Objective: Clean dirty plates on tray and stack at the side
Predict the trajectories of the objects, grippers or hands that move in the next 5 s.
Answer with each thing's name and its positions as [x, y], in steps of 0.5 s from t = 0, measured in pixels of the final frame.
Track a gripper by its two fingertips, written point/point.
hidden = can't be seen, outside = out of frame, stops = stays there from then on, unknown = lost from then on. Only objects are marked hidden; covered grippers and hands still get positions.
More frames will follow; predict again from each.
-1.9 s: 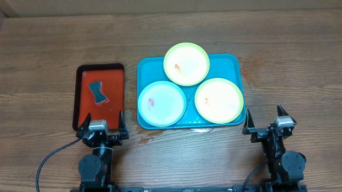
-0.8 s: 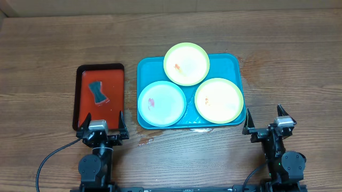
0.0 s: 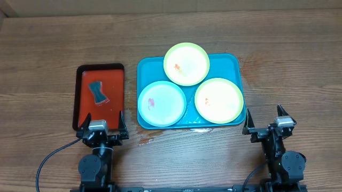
robot's left gripper: [91, 114]/[120, 112] [91, 114]/[120, 112] [91, 114]/[120, 112] [91, 114]/[120, 112] [80, 105]/[114, 104] [86, 90]/[124, 99] [110, 61]/[139, 74] [86, 79]/[111, 67] [89, 95]/[107, 78] [87, 91]/[103, 74] [89, 90]/[105, 77]

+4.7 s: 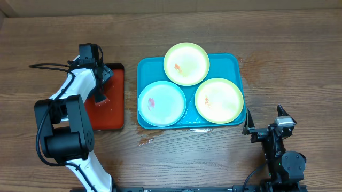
green and pink sponge: [98, 93] [98, 93] [98, 93] [99, 93] [103, 93] [102, 95] [102, 94] [94, 77] [103, 78] [133, 85] [168, 99]
robot's left gripper: [87, 90]/[103, 75] [90, 91]/[105, 78] [91, 92]/[104, 83] [100, 98]/[110, 92] [99, 104]/[113, 95] [96, 105]/[115, 95] [104, 100]/[104, 100] [93, 79]/[94, 79] [100, 86]/[100, 86] [169, 85]/[169, 85] [165, 100]/[171, 99]

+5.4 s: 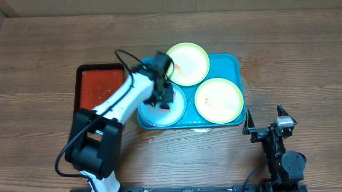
robot's left gripper: [154, 98]/[168, 97] [125, 64]/[149, 55] [125, 64]/[149, 55] [126, 64]/[149, 55] [125, 65]/[149, 55] [126, 68]/[149, 59] [126, 72]/[150, 63] [132, 73]/[153, 67] [155, 88]/[168, 86] [162, 97]/[170, 96] [164, 99]/[168, 99]
robot's right gripper: [248, 108]/[277, 105] [248, 107]/[278, 104] [264, 109]/[306, 99] [223, 63]/[246, 49] [187, 83]/[209, 78] [182, 95]/[194, 93] [181, 99]/[191, 98] [182, 103]/[189, 102] [185, 104]/[186, 103] stops

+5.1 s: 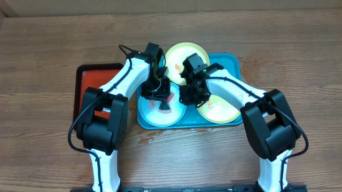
green and pink sponge: [166, 100] [153, 101] [151, 95] [164, 98] [146, 95] [136, 76] [113, 75] [93, 79] [85, 80] stops
light blue plate: [162, 103] [161, 103] [161, 102] [161, 103] [160, 102] [162, 101] [163, 85] [163, 72] [162, 73] [165, 70] [198, 59]
robot's left gripper: [164, 100]/[164, 100] [151, 100]/[151, 100] [153, 93]/[153, 93] [160, 97]/[160, 97] [141, 97]/[141, 97] [135, 69]/[135, 69] [102, 73]/[103, 73] [88, 75]/[88, 75] [79, 77]/[79, 77] stops
robot's right gripper: [184, 103]/[186, 103] [184, 103]/[186, 103] [184, 103]/[186, 103] [184, 102]/[185, 102] [184, 101]/[184, 101] [185, 100]/[185, 100] [186, 70]/[186, 70] [175, 56]/[175, 56] [173, 63]/[173, 63] [169, 66]/[169, 66] [230, 51]/[230, 51]

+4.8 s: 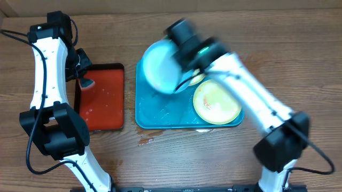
green and pink sponge: [84, 80] [85, 79] [85, 79] [87, 79] [89, 79] [95, 77] [97, 75] [106, 74] [135, 78] [168, 83] [159, 83]
light blue plate: [167, 67] [246, 49] [276, 60] [275, 62] [274, 64] stops
yellow plate: [185, 64] [185, 64] [185, 64] [185, 64] [185, 64] [185, 64] [181, 67] [175, 78] [173, 82] [170, 84] [169, 82]
robot's left gripper: [81, 77]/[81, 77] [81, 77]/[82, 77] [81, 77]/[82, 77] [81, 77]/[82, 77] [84, 75]/[84, 75] [92, 73]/[92, 73] [94, 72]/[94, 71] [101, 70]/[101, 70] [138, 66]/[138, 65] [166, 77]/[166, 77] [167, 78]/[167, 78]
robot's right gripper: [192, 53]/[192, 53] [274, 55]/[274, 55] [297, 70]/[297, 70] [289, 74]/[297, 79] [243, 40]/[256, 42] [200, 59]/[215, 54] [198, 61]/[205, 58] [195, 71]/[195, 71] [187, 78]/[195, 76] [190, 76]/[190, 76] [189, 78]/[189, 78]

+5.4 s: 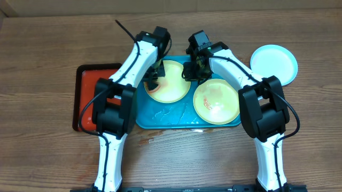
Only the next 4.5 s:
green and pink sponge: [152, 84] [153, 85] [153, 87] [141, 72] [115, 69] [103, 69] [103, 69] [103, 70] [105, 69] [108, 68]
yellow plate: [167, 81] [166, 81] [165, 82] [165, 82] [166, 69] [169, 50] [201, 48] [238, 48] [263, 36] [276, 27]
robot's left gripper: [147, 80]/[147, 80] [168, 74]/[168, 74] [159, 86]/[159, 85] [137, 66]/[137, 66] [111, 61]/[111, 61] [99, 65]/[99, 65] [99, 66]/[99, 66] [99, 67]/[99, 67] [100, 67]/[100, 67] [106, 65]/[106, 65]
robot's right gripper: [189, 79]/[189, 79] [189, 79]/[189, 79] [188, 80]/[188, 80] [188, 80]/[188, 80] [192, 61]/[192, 61] [177, 41]/[177, 41] [182, 55]/[182, 55] [259, 29]/[259, 29] [301, 61]/[301, 61] [291, 34]/[302, 42]

